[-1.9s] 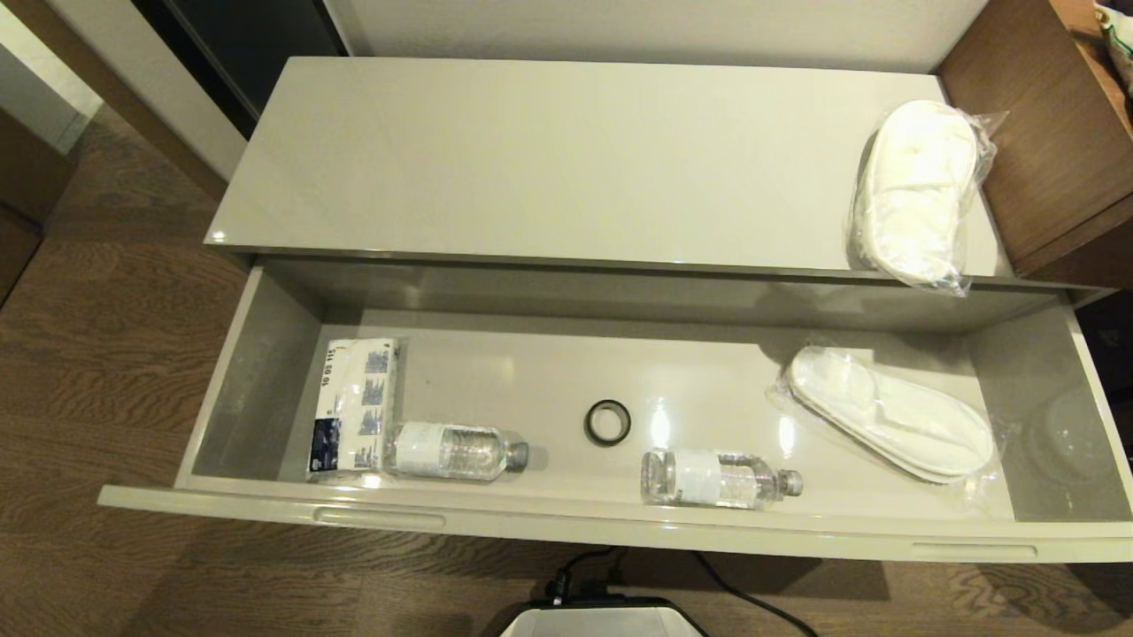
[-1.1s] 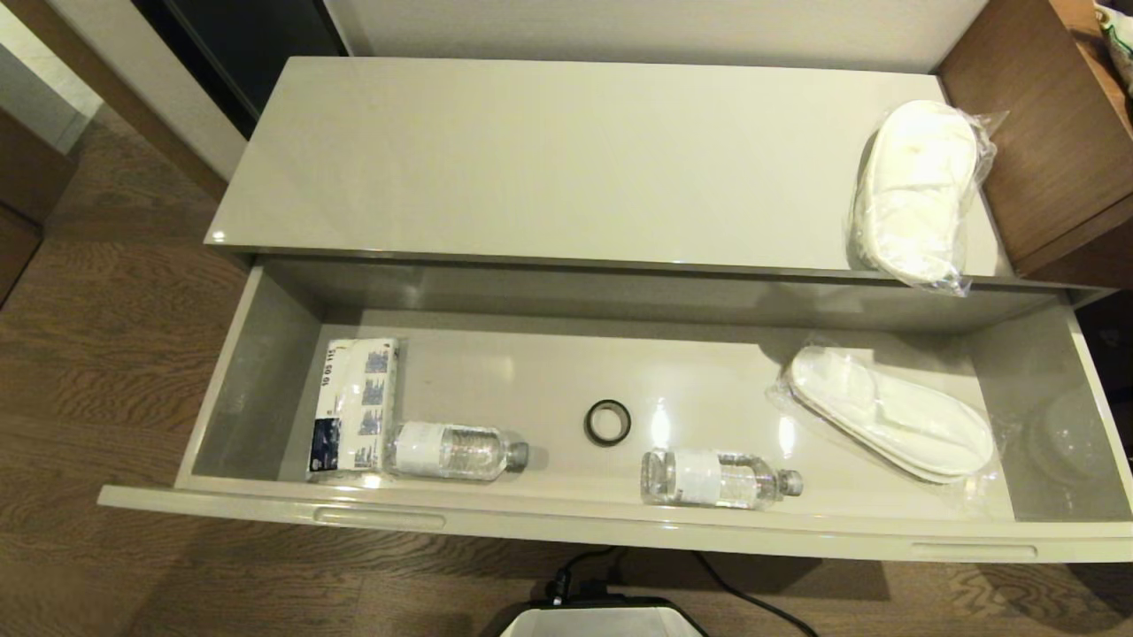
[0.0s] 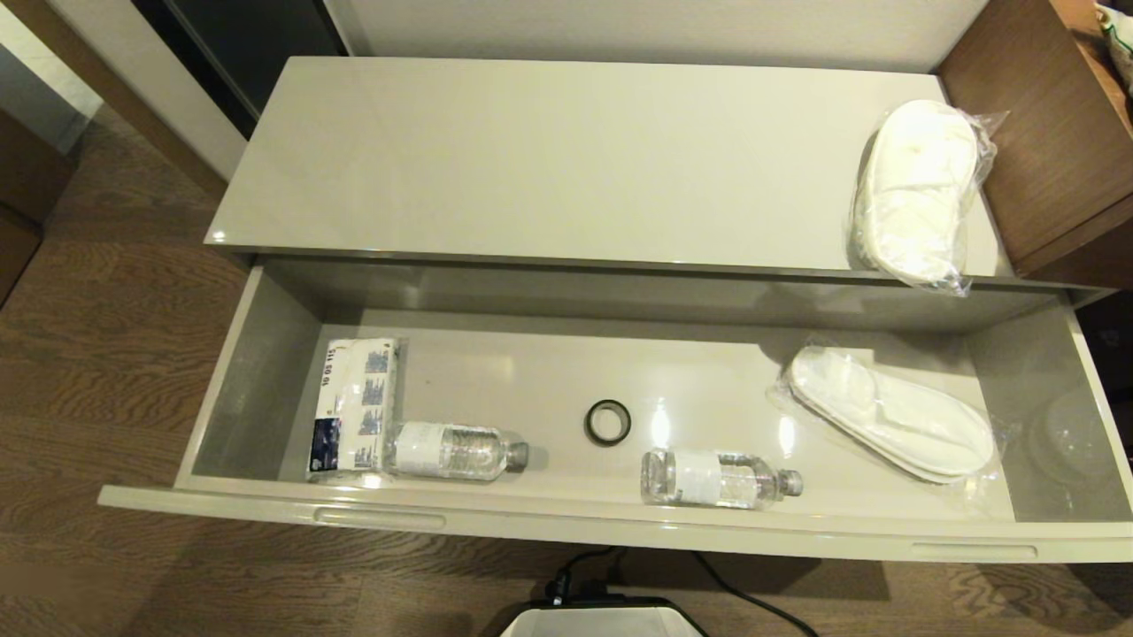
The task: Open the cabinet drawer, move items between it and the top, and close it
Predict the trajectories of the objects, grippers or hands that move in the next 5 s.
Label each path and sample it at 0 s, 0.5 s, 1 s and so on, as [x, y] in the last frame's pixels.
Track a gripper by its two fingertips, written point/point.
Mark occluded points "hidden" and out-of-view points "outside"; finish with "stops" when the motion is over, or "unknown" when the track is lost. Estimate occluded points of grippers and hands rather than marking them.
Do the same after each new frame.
white slippers in plastic wrap: [921, 195] [921, 195] [921, 195] [921, 195] [921, 195] [921, 195] [921, 195] [916, 188] [912, 182] [905, 184] [898, 224]
robot's right gripper: outside outside outside [983, 273]/[986, 274] [951, 268]/[963, 276] [937, 245]/[995, 282] [913, 231]/[979, 282] [876, 232]/[936, 276] [896, 256]/[908, 264] [904, 256]/[906, 258] [907, 299]/[909, 300]

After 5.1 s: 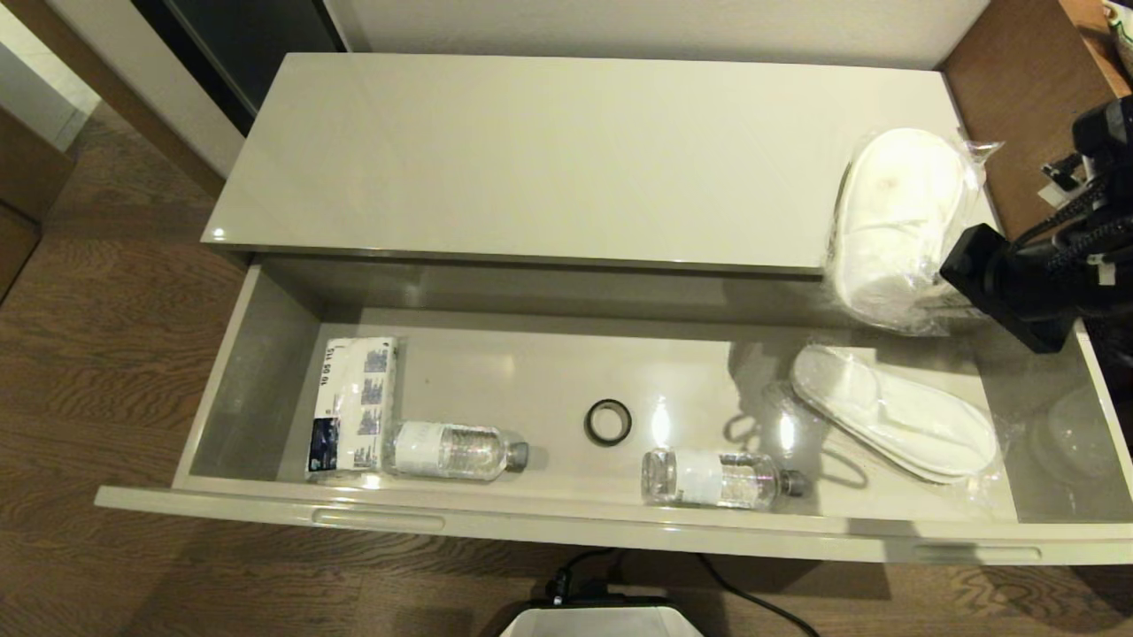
white slippers in plastic wrap: [898, 230] [923, 300] [955, 376] [926, 475] [890, 499] [842, 489] [782, 457] [760, 438] stops
robot's right gripper: [910, 306]/[912, 308] [953, 387]/[955, 388] [1011, 481]/[1013, 483] [997, 526]/[1000, 528] [956, 522]/[959, 523] [905, 471]/[907, 473] [889, 431]/[891, 432] [885, 433]/[888, 434] [896, 447]/[898, 449] [928, 443]/[930, 444] outside

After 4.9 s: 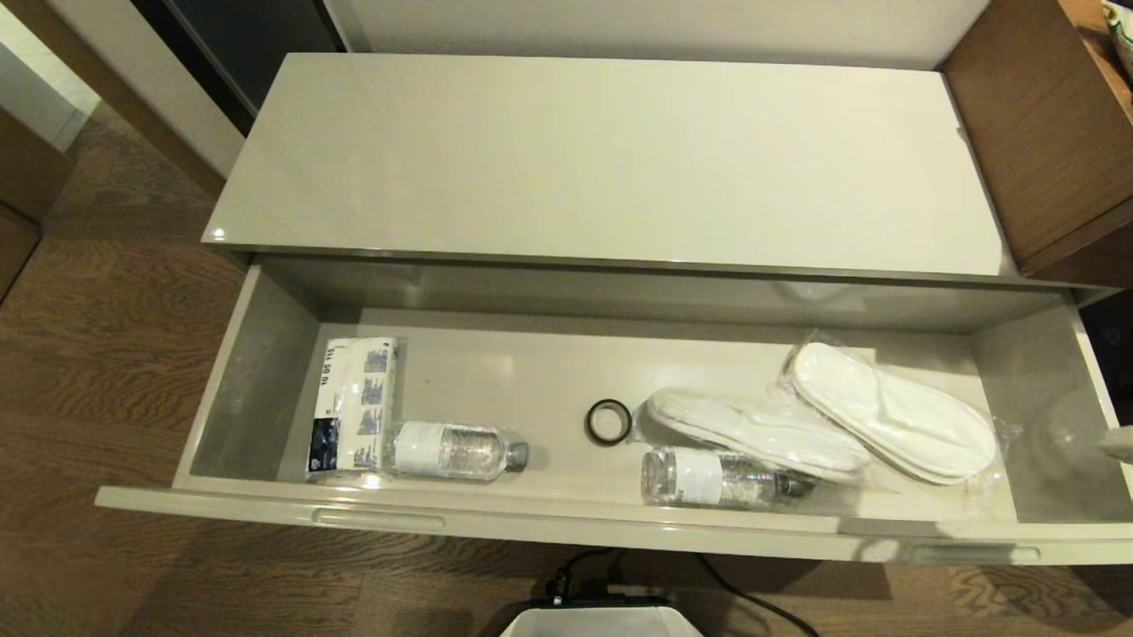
white slippers in plastic wrap: [758, 435] [758, 435] [758, 435] [758, 435] [758, 435] [756, 433] [753, 414] [750, 369] [748, 324] [743, 296] hidden
glossy beige cabinet drawer: [634, 410] [634, 410] [634, 410] [634, 410] [634, 410] [633, 409] [633, 397] [635, 371] [637, 345] [640, 327] [642, 324]
robot's right gripper: [1094, 450]/[1097, 452] outside outside outside outside [958, 615]/[960, 618] [907, 535]/[909, 537] [871, 479]/[873, 481] [867, 412]/[868, 414] [897, 345]/[898, 347] [899, 335]/[900, 337]

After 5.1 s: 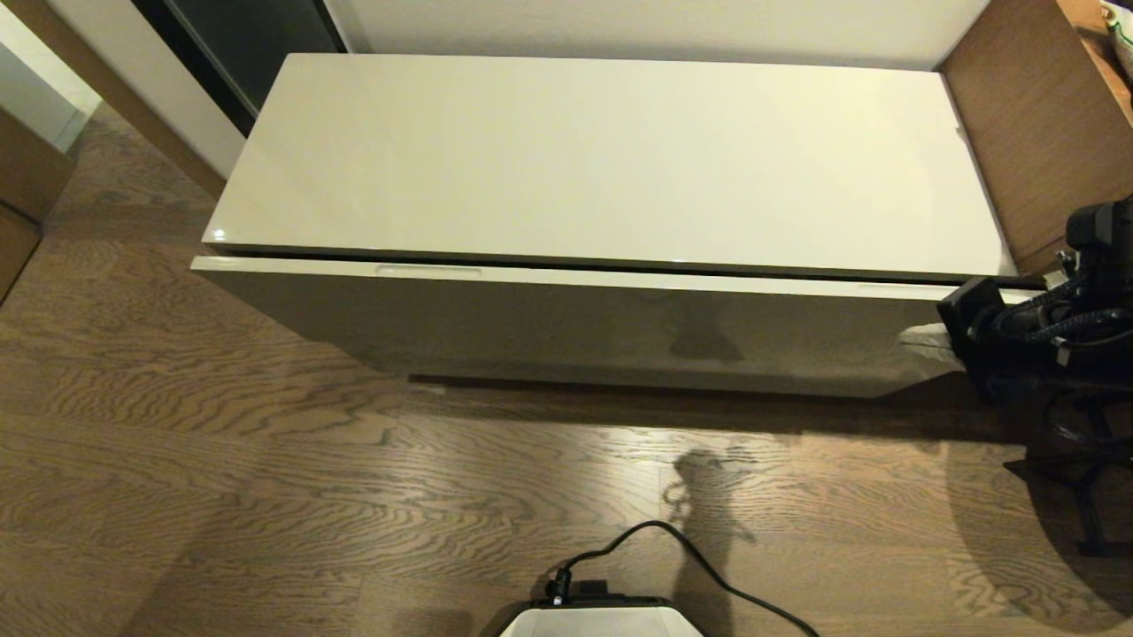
robot's right gripper: [895, 337]/[896, 340] [900, 323]/[902, 325] [901, 321]/[902, 324] [936, 336]/[937, 339] outside outside outside outside outside outside outside

